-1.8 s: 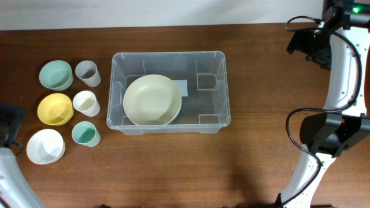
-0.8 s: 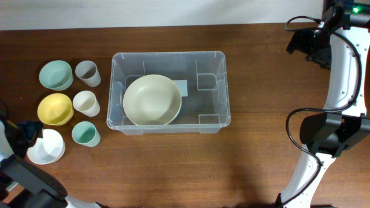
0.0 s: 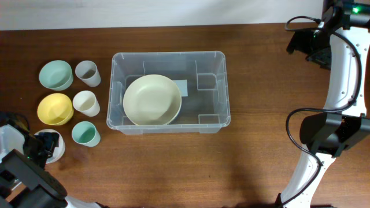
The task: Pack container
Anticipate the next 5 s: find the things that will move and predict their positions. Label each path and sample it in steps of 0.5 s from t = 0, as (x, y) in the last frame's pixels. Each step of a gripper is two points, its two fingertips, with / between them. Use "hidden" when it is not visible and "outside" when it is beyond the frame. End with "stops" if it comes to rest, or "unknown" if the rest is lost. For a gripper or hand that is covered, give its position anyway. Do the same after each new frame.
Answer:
white bowl: (46, 147) (46, 145) (51, 146) (42, 56) (179, 57) (189, 75) (196, 85) stops
robot's left gripper: (49, 176)/(58, 148) (53, 165)/(54, 159) (46, 162)/(46, 162) (32, 79)/(32, 79) (161, 62)/(162, 62) (174, 79)/(174, 79) (178, 84)/(180, 84) (167, 76)/(184, 75) (54, 88)/(77, 66) (43, 130)/(55, 104) (60, 138)/(67, 122)

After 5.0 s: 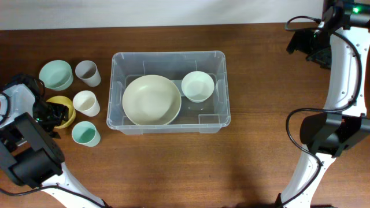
yellow bowl: (58, 112) (34, 104) (98, 27) (194, 68) (197, 80) (197, 83) stops
mint green bowl: (56, 75) (56, 75) (56, 75) (56, 75) (56, 75) (56, 75) (56, 75) (56, 75) (56, 75) (57, 76) (54, 90)
cream cup: (86, 103) (112, 99) stops
robot's left gripper: (60, 138)/(67, 122) (31, 121)/(31, 121) (79, 38)/(79, 38) (179, 68)/(179, 68) (181, 78)/(184, 78) (167, 64)/(193, 67) (22, 69)/(45, 44) (33, 106)/(45, 82) (36, 105)/(48, 81) (43, 111)/(57, 89) (49, 107)/(52, 102)

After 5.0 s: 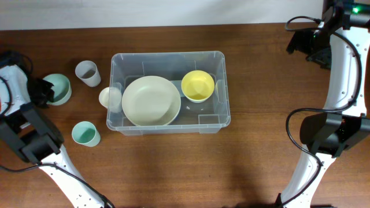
mint green bowl: (54, 90) (53, 91) (52, 92) (40, 81) (11, 55) (89, 22) (202, 65) (198, 77) (198, 84) stops
robot's left gripper: (49, 107)/(52, 102) (3, 90)/(6, 83) (40, 111)/(48, 100) (46, 106)/(46, 106) (10, 83)/(10, 83) (116, 23)/(116, 23) (186, 64)/(186, 64) (183, 76)/(183, 76) (178, 77)/(188, 77) (131, 48)/(159, 44) (64, 63)/(87, 45)

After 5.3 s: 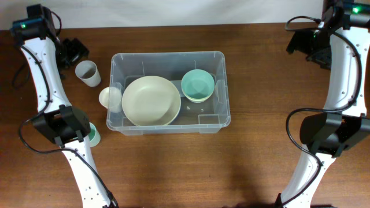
white bowl: (198, 87) (198, 87) (198, 87) (198, 87) (198, 87) (199, 87) (197, 86) (194, 85) (192, 84) stops
yellow bowl: (198, 85) (198, 85) (198, 85) (198, 85) (198, 85) (199, 85) (197, 84) (194, 83) (192, 82) stops
mint green bowl: (198, 84) (198, 84) (198, 84) (198, 84) (198, 84) (199, 84) (197, 84) (194, 83) (192, 81) stops
grey cup: (88, 73) (88, 74) (125, 68) (176, 60) (190, 73) (191, 95) (190, 106) (189, 108) (187, 109) stops
cream cup: (112, 99) (112, 99) (112, 99) (112, 99) (112, 99) (112, 99) (109, 99) (105, 99) stops
clear plastic container: (169, 92) (169, 92) (169, 92) (169, 92) (169, 92) (169, 92) (166, 92) (162, 92) stops
large cream dish: (151, 101) (151, 101) (151, 101) (151, 101) (151, 101) (151, 101) (149, 101) (145, 100) stops
robot's left gripper: (67, 76)/(87, 57) (79, 88)/(91, 77) (72, 62)/(72, 61) (171, 44)/(172, 44) (184, 84)/(184, 85) (182, 101)/(183, 101) (184, 104)/(185, 104) (181, 102)/(194, 107) (178, 89)/(194, 95) (172, 77)/(189, 84) (116, 61)/(145, 52)

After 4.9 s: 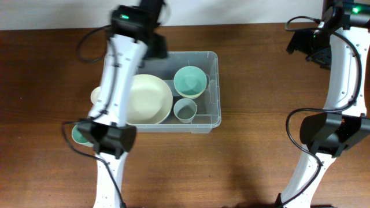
white bowl: (190, 83) (190, 83) (191, 83) (195, 83) (201, 83) (201, 83) (201, 83) (201, 83) hidden hidden (201, 83)
yellow bowl: (190, 81) (190, 81) (191, 81) (195, 81) (201, 81) (201, 81) (201, 81) (201, 81) hidden hidden (201, 81)
mint green bowl: (190, 80) (190, 80) (191, 80) (195, 80) (201, 80) stops
grey cup: (185, 110) (186, 109) (186, 110) (191, 110) (198, 110) stops
cream cup: (103, 99) (103, 99) (103, 99) (103, 99) (103, 99) (103, 99) (105, 83) (116, 47) (174, 71) (200, 94) (197, 104)
clear plastic container: (160, 92) (160, 92) (160, 92) (165, 92) (172, 92) stops
large cream dish: (143, 99) (143, 99) (144, 99) (148, 99) (155, 99) stops
robot's left gripper: (126, 60)/(156, 55) (73, 82)/(97, 64) (66, 107)/(89, 90) (84, 103)/(109, 92) (78, 105)/(104, 93) (73, 113)/(99, 99) (87, 101)/(87, 101) (84, 51)/(84, 51) (189, 71)/(189, 71) (190, 90)/(190, 90) (179, 91)/(192, 97)

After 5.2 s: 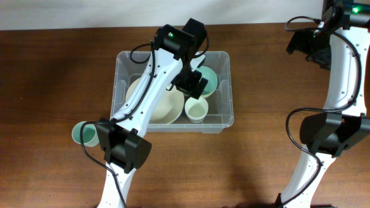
mint green cup: (86, 134) (86, 134) (86, 134) (86, 134) (86, 134) (74, 113) (103, 81) (195, 85) (193, 95) (193, 96) (196, 98)
robot's left gripper: (169, 84)/(196, 96) (70, 76)/(106, 59) (46, 157)/(61, 125) (60, 157)/(74, 129) (65, 156)/(82, 132) (78, 144)/(78, 144) (94, 50)/(95, 50) (188, 88)/(189, 88) (181, 95)/(181, 95) (181, 95)/(182, 95) (186, 97)/(187, 98)

